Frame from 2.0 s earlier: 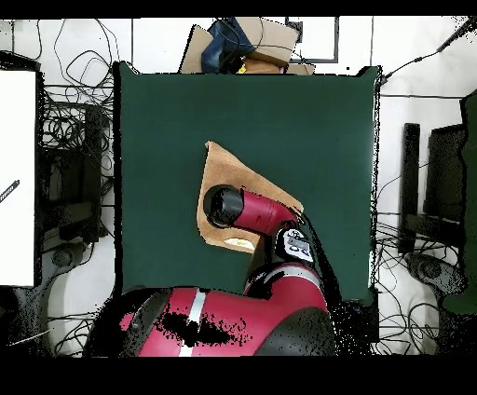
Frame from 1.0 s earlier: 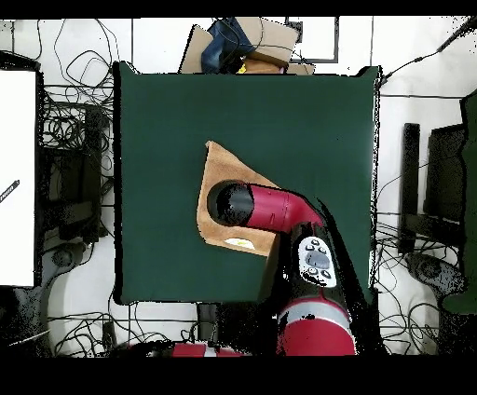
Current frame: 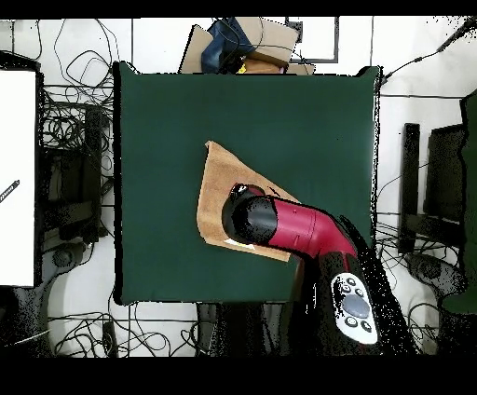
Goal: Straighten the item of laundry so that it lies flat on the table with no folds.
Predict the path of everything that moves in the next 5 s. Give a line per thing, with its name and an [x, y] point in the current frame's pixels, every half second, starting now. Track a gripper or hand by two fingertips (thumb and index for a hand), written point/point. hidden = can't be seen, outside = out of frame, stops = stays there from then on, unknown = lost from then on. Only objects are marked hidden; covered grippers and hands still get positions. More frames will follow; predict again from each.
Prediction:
tan towel: [244, 207] [244, 207] [244, 207] [244, 207] [244, 207] [244, 207] [244, 207] [244, 207] [244, 207] [239, 207] [231, 208]
gripper: [254, 193]/[254, 193] [249, 203]/[249, 203] [248, 211]/[248, 211] [251, 213]/[251, 213] [247, 217]/[247, 217] [240, 219]/[240, 219] [231, 218]/[231, 218] [223, 223]/[223, 223] [223, 225]/[223, 225] [213, 224]/[213, 224] [199, 225]/[199, 225]

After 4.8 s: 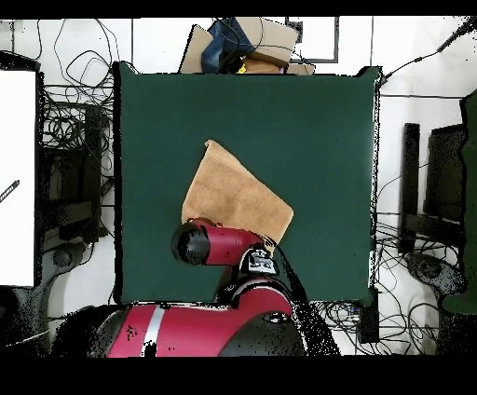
tan towel: [233, 207] [227, 209] [226, 212] stops
gripper: [203, 224]/[203, 224] [196, 228]/[196, 228] [193, 233]/[193, 233] [188, 240]/[188, 240] [177, 248]/[177, 248] [174, 251]/[174, 251] [169, 245]/[169, 245] [170, 240]/[170, 240] [187, 231]/[187, 231] [194, 229]/[194, 229] [194, 230]/[194, 230]

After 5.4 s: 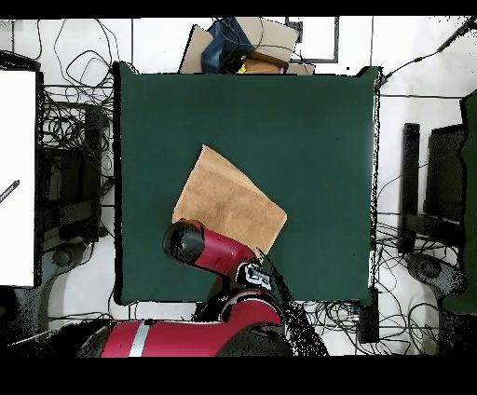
human hand: outside outside outside outside outside outside outside [408, 45]/[404, 59] [394, 35]/[392, 47] [370, 19]/[373, 26] outside
gripper: [194, 229]/[194, 229] [193, 228]/[193, 228] [187, 230]/[187, 230] [175, 230]/[175, 230] [179, 231]/[179, 231] [190, 219]/[190, 219] [193, 215]/[193, 215] [197, 208]/[197, 208] [197, 210]/[197, 210] [182, 219]/[182, 219] [177, 225]/[177, 225]

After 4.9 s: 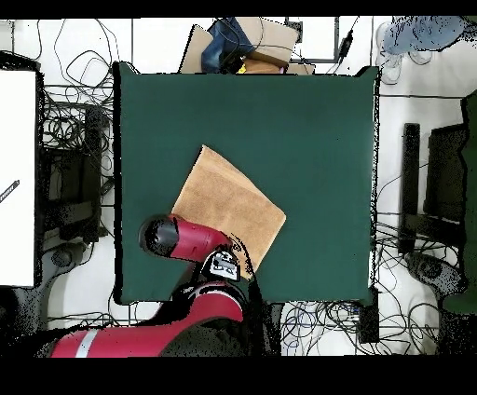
tan towel: [224, 214] [224, 214] [224, 214] [224, 214] [224, 214] [224, 214] [224, 214] [223, 215] [213, 218] stops
gripper: [177, 224]/[177, 224] [177, 232]/[177, 232] [178, 233]/[178, 233] [183, 226]/[183, 226] [187, 217]/[187, 217] [187, 215]/[187, 215] [187, 216]/[187, 216] [178, 219]/[178, 219] [162, 225]/[162, 225] [160, 229]/[160, 229] [158, 236]/[158, 236]

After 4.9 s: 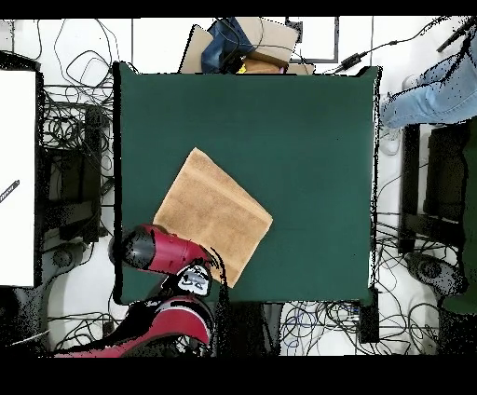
gripper: [161, 234]/[161, 234] [147, 240]/[147, 240] [155, 230]/[155, 230] [182, 218]/[182, 218] [184, 222]/[184, 222] [184, 224]/[184, 224] [184, 224]/[184, 224] [184, 223]/[184, 223] [184, 224]/[184, 224] [178, 222]/[178, 222] [177, 222]/[177, 222]

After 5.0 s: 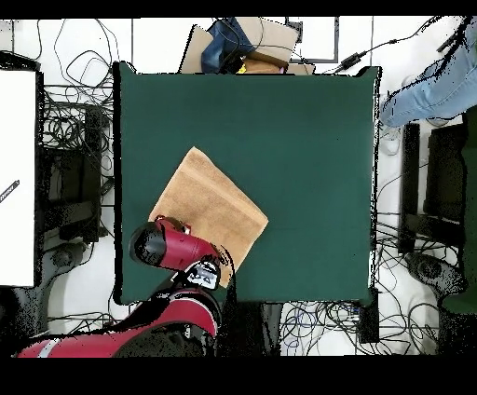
tan towel: [206, 218] [204, 218] [196, 219] [184, 221] [184, 221] [194, 218] [198, 218] [198, 218] stops
gripper: [177, 222]/[177, 222] [177, 223]/[177, 223] [165, 224]/[165, 224] [149, 227]/[149, 227] [152, 226]/[152, 226] [172, 218]/[172, 218] [184, 218]/[184, 218] [181, 220]/[181, 220] [157, 223]/[157, 223] [146, 230]/[146, 230] [169, 213]/[169, 213]

